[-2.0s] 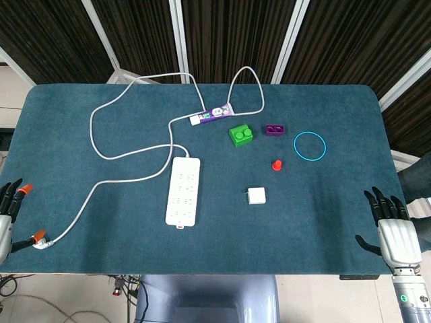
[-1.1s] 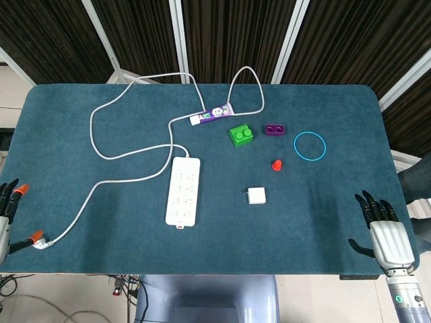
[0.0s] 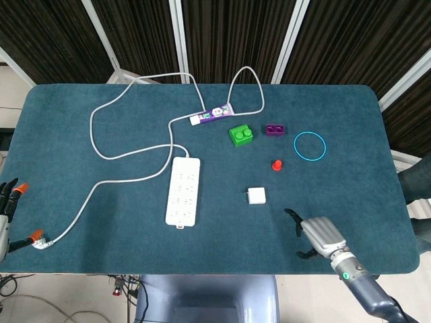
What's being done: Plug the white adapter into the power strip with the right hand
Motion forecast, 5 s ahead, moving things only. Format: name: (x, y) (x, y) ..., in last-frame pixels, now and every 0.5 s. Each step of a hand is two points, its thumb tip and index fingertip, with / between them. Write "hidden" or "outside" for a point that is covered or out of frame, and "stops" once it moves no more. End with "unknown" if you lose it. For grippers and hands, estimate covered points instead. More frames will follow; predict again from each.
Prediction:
right robot hand: (298, 254)/(286, 210) (275, 249)/(264, 207) (267, 242)/(258, 201) (267, 238)/(259, 196) (266, 238)/(258, 196) (267, 240)/(258, 198) (268, 242)/(258, 201) (270, 246)/(259, 205) (274, 246)/(264, 215) (279, 233)/(272, 201) (287, 217)/(281, 184)

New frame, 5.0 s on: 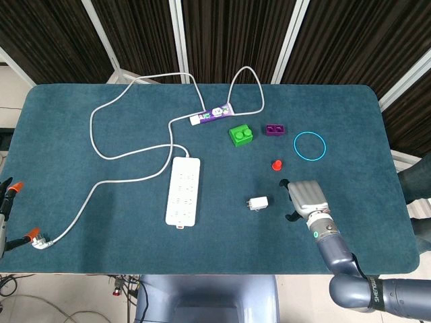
white adapter: (258, 203) (258, 203) (258, 203) (258, 203) (255, 204) (248, 204) (245, 204) stops
right robot hand: (287, 217)/(281, 184) (288, 223)/(281, 192) (284, 231)/(276, 199) (280, 232)/(272, 199) (275, 233)/(266, 201) (269, 235)/(259, 202) (268, 225)/(260, 189) (261, 222)/(253, 186) (253, 219)/(248, 191) (249, 214)/(246, 194) (246, 212)/(245, 196)

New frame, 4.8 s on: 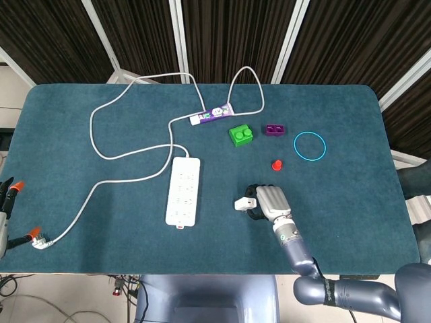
white adapter: (245, 204) (244, 205) (240, 202) (236, 199) (229, 195) (212, 185) (203, 172) (196, 169) stops
right robot hand: (248, 211)/(246, 195) (244, 212)/(243, 197) (241, 209)/(240, 194) (237, 206)/(236, 191) (231, 202)/(227, 187) (214, 192)/(210, 176) (205, 179)/(202, 164) (194, 176)/(195, 162) (190, 177)/(190, 163) stops

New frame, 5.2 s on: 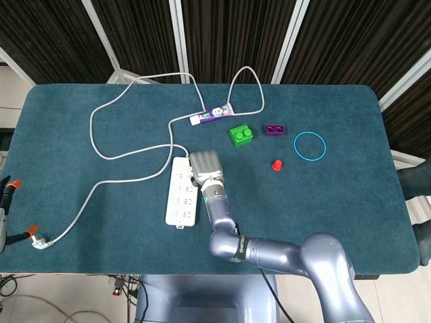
right robot hand: (193, 179)/(191, 164) (193, 180)/(192, 165) (189, 180)/(187, 165) (188, 181)/(186, 166) (189, 181)/(187, 166) (186, 182)/(184, 167) stops

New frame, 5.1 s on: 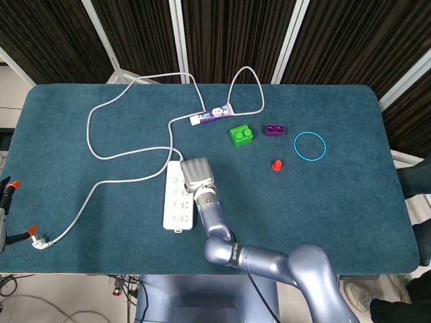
right robot hand: (186, 185)/(183, 169) (188, 190)/(181, 165) (189, 195)/(178, 161) (196, 184)/(185, 143) (207, 181)/(199, 153) (202, 192)/(193, 168) (195, 196)/(186, 174) (193, 195)/(185, 173) (192, 195)/(184, 173) (192, 196)/(184, 174) (193, 192)/(186, 166)

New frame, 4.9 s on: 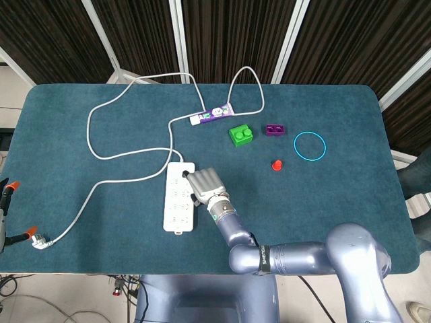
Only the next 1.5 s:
left robot hand: (36, 227)/(19, 182) (35, 227)/(17, 182) (40, 227)/(23, 182) (44, 226)/(30, 181)
right robot hand: (192, 196)/(185, 174) (199, 176)/(191, 135) (279, 190)/(273, 147) (328, 221)/(325, 180)

